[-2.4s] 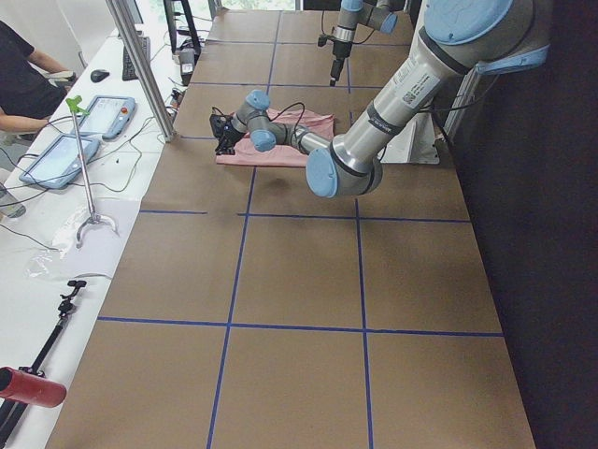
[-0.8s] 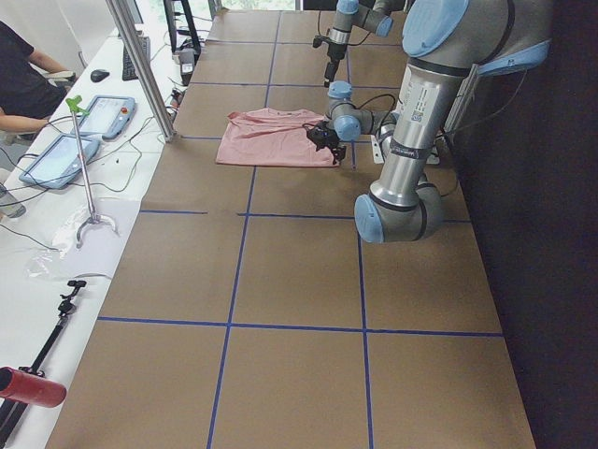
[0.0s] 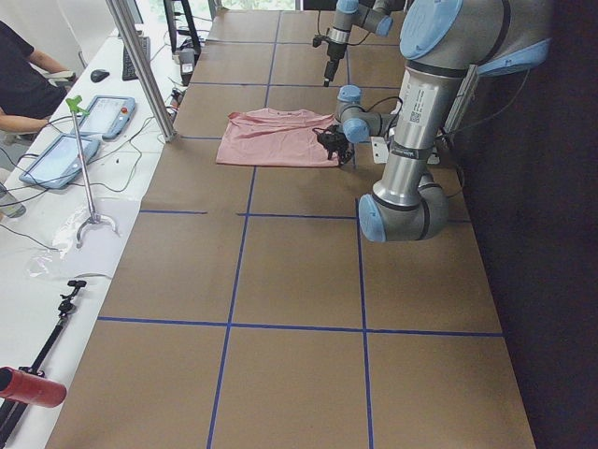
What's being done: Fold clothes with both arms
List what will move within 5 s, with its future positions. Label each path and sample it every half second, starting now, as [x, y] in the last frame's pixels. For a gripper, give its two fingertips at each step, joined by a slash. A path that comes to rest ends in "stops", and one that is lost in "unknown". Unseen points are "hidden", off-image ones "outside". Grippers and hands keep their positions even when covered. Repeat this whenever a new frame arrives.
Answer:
robot's left gripper: [340, 167]/[329, 159] [334, 162]/[333, 161] [333, 158]/[332, 157] stops
robot's right gripper: [325, 88]/[330, 83] [325, 89]/[330, 84] [324, 104]/[331, 98] [325, 119]/[333, 110] [323, 126]/[331, 116] [322, 128]/[330, 118] [322, 127]/[330, 117] [322, 127]/[329, 119] [323, 126]/[327, 121] [323, 123]/[323, 122] [323, 119]/[323, 119]

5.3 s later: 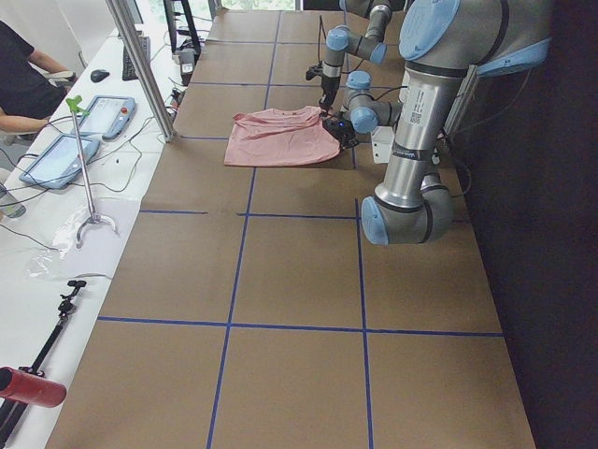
pink shirt: [281, 138] [283, 141] [285, 144] [283, 146] [278, 147] [272, 143] [264, 138] stops
robot's left gripper: [342, 151]/[342, 150] [359, 145]/[359, 145] [334, 138]/[333, 138] [304, 140]/[304, 140] [285, 142]/[285, 142] [246, 156]/[241, 148] [232, 162]/[222, 143] [227, 164]/[219, 144] [205, 185]/[202, 162] [192, 227]/[199, 202] [203, 286]/[216, 257]
robot's right gripper: [325, 117]/[326, 117] [339, 115]/[340, 115] [325, 112]/[326, 111] [297, 111]/[298, 111] [273, 118]/[274, 118] [246, 116]/[247, 116] [221, 105]/[231, 103] [212, 86]/[224, 81] [224, 50]/[230, 42] [256, 23]/[257, 16] [283, 12]/[282, 6]

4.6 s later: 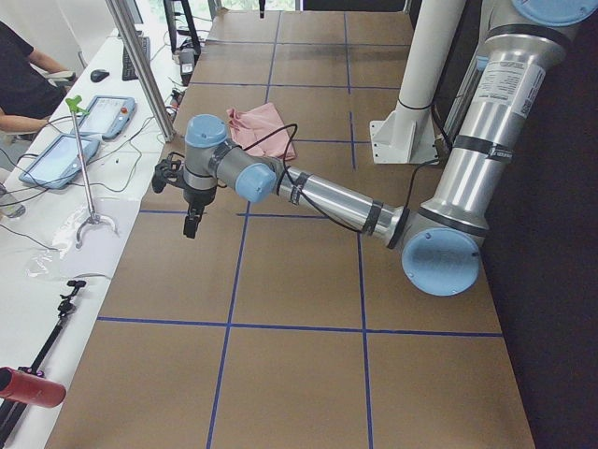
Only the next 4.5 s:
robot's left gripper: [191, 236]/[200, 211] [207, 291]/[220, 262] [224, 311]/[239, 281] [241, 323]/[256, 291] [237, 334]/[253, 303] [239, 348]/[255, 316] [242, 352]/[254, 318] [245, 352]/[250, 317] stops
robot's right gripper: [261, 20]/[262, 14] [286, 10]/[285, 3] [300, 0]/outside outside [302, 3]/outside [302, 3]/outside [301, 3]/outside stops

